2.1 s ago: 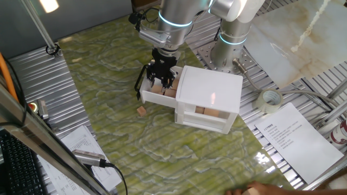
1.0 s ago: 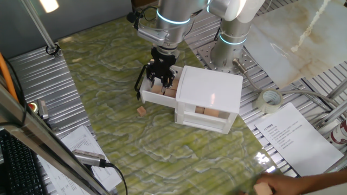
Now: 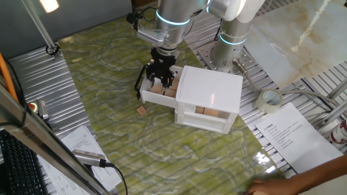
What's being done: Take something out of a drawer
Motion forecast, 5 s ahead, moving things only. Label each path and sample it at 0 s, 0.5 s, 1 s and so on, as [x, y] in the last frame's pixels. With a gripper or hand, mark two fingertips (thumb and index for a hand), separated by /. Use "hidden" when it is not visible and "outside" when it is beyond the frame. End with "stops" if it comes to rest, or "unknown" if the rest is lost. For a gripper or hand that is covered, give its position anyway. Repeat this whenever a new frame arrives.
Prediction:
black two-finger gripper: [151, 88]/[163, 93] [152, 88]/[164, 93] [152, 88]/[164, 92] [152, 88]/[164, 92] [151, 86]/[163, 90] [151, 83]/[162, 86] [151, 79]/[162, 82] [154, 80]/[157, 81] stops
human hand: [248, 192]/[252, 183] [250, 192]/[253, 184] [250, 192]/[253, 184] [251, 192]/[253, 183] [252, 192]/[254, 183] [252, 191]/[254, 182] [252, 191]/[254, 182] [252, 191]/[254, 182] [252, 191]/[254, 182] [257, 190]/[257, 178] [263, 189]/[260, 174]

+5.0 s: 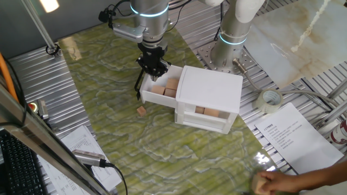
wooden block: [260, 184] [265, 188] [265, 186] [265, 187] [265, 189] [265, 190] [266, 190] [266, 190] [265, 190] [264, 190] [265, 187]
human hand: [263, 189]/[260, 174] [264, 189]/[258, 178] [270, 190]/[260, 177] [267, 186]/[260, 177] [262, 185]/[258, 179] [262, 186]/[257, 180] [266, 184]/[257, 180] [267, 184]/[257, 180] [264, 186]/[257, 180] [262, 187]/[258, 180] [267, 187]/[261, 176]

